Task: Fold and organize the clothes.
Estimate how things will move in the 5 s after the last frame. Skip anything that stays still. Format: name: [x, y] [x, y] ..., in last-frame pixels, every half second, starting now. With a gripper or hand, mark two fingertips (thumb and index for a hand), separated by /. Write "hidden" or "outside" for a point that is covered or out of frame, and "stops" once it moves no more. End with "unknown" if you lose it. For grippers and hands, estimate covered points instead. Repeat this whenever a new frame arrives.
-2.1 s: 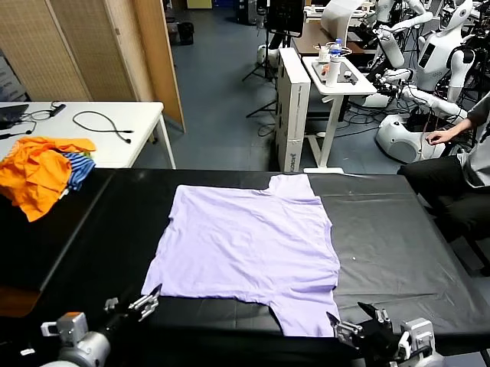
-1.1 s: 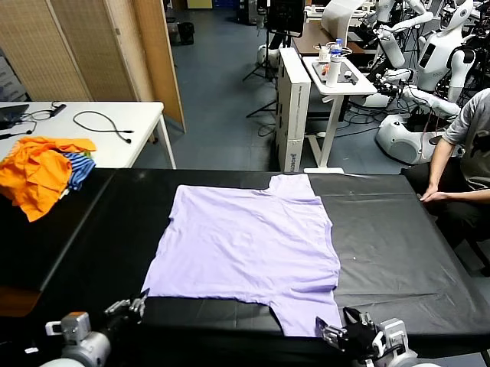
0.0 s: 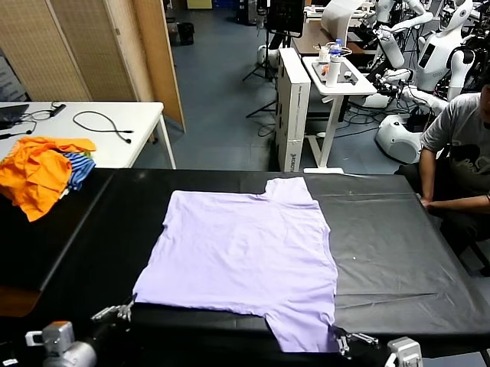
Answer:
lavender t-shirt: [247, 257] [247, 239] [247, 235] [247, 232] [247, 232] [247, 232] [247, 232] [247, 232] [247, 232] [249, 234] [250, 244]
robot's left gripper: [138, 292]/[141, 291] [141, 261]/[144, 261] [151, 245]/[154, 244] [154, 246]/[157, 246] [157, 249]/[160, 249] [160, 243]/[162, 243] [159, 239]/[163, 239] [142, 251]/[169, 248] [146, 256]/[169, 254] [156, 257]/[159, 257] [152, 266]/[155, 266]
robot's right gripper: [329, 310]/[326, 311] [328, 260]/[325, 261] [324, 233]/[321, 234] [329, 233]/[326, 233] [327, 245]/[325, 246] [325, 248]/[322, 248] [336, 250]/[317, 253] [347, 268]/[319, 274] [339, 272]/[320, 276] [332, 274]/[329, 275] [343, 291]/[340, 292]

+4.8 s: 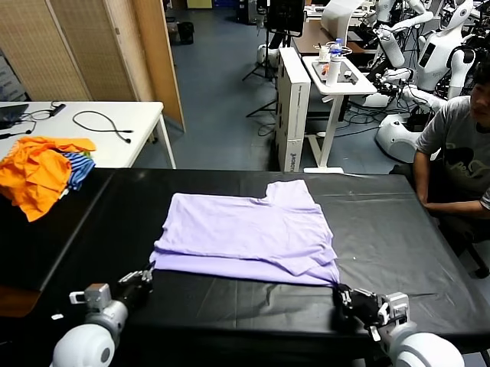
lavender t-shirt: [250, 236] [250, 256] [249, 264] [249, 268] stops
robot's left gripper: [155, 260]/[158, 260] [147, 281]/[150, 281] [135, 301]/[151, 301] [122, 277]/[154, 276] [126, 223]/[153, 219] [138, 214]/[163, 209] [149, 217]/[173, 214] [152, 220]/[176, 217] [157, 219]/[181, 217] [162, 222]/[182, 221] [173, 222]/[177, 222]
robot's right gripper: [339, 283]/[336, 284] [345, 308]/[343, 309] [361, 318]/[330, 327] [366, 264]/[333, 273] [356, 214]/[327, 222] [340, 201]/[314, 208] [335, 210]/[309, 215] [326, 210]/[302, 215] [325, 214]/[301, 219] [318, 217]/[302, 220] [312, 220]/[310, 220]

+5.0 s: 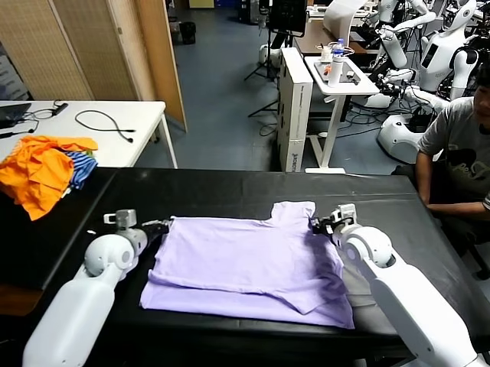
lavender t-shirt: [253, 267] [252, 267] [251, 269] [250, 271] [250, 279] [250, 284] stops
robot's left gripper: [173, 222]/[177, 222] [174, 218]/[177, 218] [167, 215]/[171, 215] [158, 223]/[162, 223] [157, 238]/[160, 239] [156, 250]/[159, 251] [159, 257]/[161, 258] [138, 250]/[167, 252] [152, 245]/[179, 244] [151, 248]/[178, 246] [156, 244]/[178, 241]
robot's right gripper: [312, 220]/[310, 220] [314, 209]/[312, 209] [320, 206]/[318, 206] [338, 225]/[335, 226] [341, 247]/[338, 247] [331, 264]/[328, 265] [330, 279]/[327, 280] [348, 267]/[318, 277] [361, 245]/[332, 245] [349, 249]/[321, 248] [342, 251]/[322, 250]

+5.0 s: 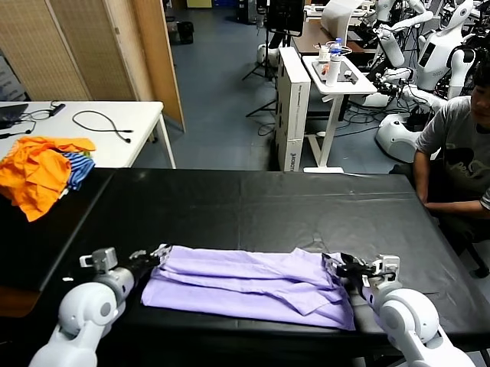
lavender t-shirt: [250, 285] [248, 281] [244, 278] [244, 278] [244, 278] [235, 276] [226, 275] [215, 271] [205, 267] stops
robot's left gripper: [156, 244]/[178, 241] [166, 244]/[169, 243] [162, 237]/[168, 236] [141, 248]/[169, 245] [146, 257]/[173, 252] [157, 259]/[168, 257] [143, 248]/[146, 248] [91, 235]/[95, 235] [155, 240]/[159, 240] [205, 238]/[208, 237] [221, 244]/[225, 244]
robot's right gripper: [342, 251]/[322, 250] [335, 248]/[332, 248] [338, 246]/[320, 245] [354, 242]/[326, 242] [355, 241]/[326, 242] [353, 242]/[325, 242] [353, 243]/[325, 243] [351, 246]/[323, 245] [359, 252]/[331, 251] stops

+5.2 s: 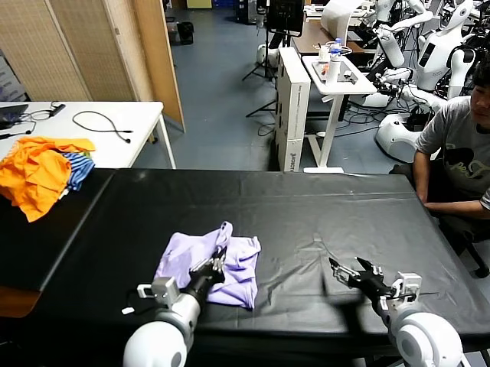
lavender t-shirt: [209, 268] [209, 269] [209, 269] [209, 269] [209, 269] [209, 269] [209, 269] [211, 270] [211, 270] [211, 270] [183, 264]
hand on the left: outside outside outside outside outside [431, 192]/[426, 196] [437, 142]/[433, 146] [436, 144]/[432, 147] stops
hand on the right: outside outside outside outside outside [433, 196]/[426, 206] [478, 183]/[475, 192] outside outside outside outside
robot's left gripper: [225, 246]/[229, 246] [229, 248]/[241, 248] [205, 236]/[234, 234] [161, 232]/[192, 231] [157, 234]/[188, 233] [158, 236]/[189, 235] [158, 238]/[189, 237] [155, 239]/[186, 236] [153, 252]/[179, 245] [158, 260]/[182, 252] [170, 258]/[176, 255]
robot's right gripper: [357, 255]/[329, 254] [349, 252]/[320, 254] [308, 251]/[281, 261] [258, 260]/[232, 276] [246, 275]/[243, 277] [249, 271]/[239, 276] [244, 273]/[228, 282] [247, 277]/[241, 280] [295, 247]/[267, 254] [328, 232]/[299, 236] [329, 232]/[300, 236]

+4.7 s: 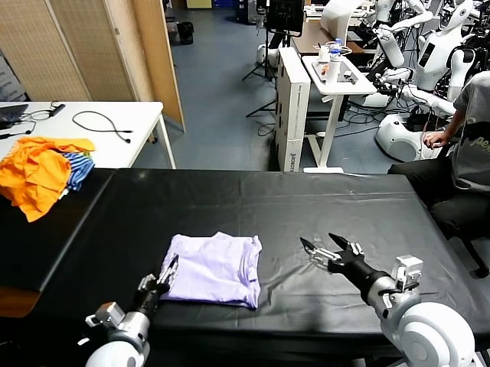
lavender t-shirt: [211, 270] [165, 261] [120, 252] [135, 247] [163, 254] [188, 261] [191, 262] [207, 266] [219, 268] stops
robot's left gripper: [159, 262]/[183, 253] [166, 254]/[169, 253] [101, 234]/[105, 234] [106, 221]/[110, 221] [217, 243]/[222, 243] [196, 227]/[227, 231] [166, 222]/[199, 226] [162, 227]/[195, 230] [157, 235]/[189, 234] [151, 250]/[183, 250] [133, 278]/[168, 275]
robot's right gripper: [329, 231]/[300, 235] [331, 232]/[302, 235] [333, 233]/[305, 235] [333, 239]/[304, 241] [326, 243]/[297, 246] [283, 257]/[258, 261] [246, 271]/[227, 274] [254, 276]/[252, 276] [293, 265]/[270, 268] [334, 258]/[304, 264] [366, 267]/[330, 272]

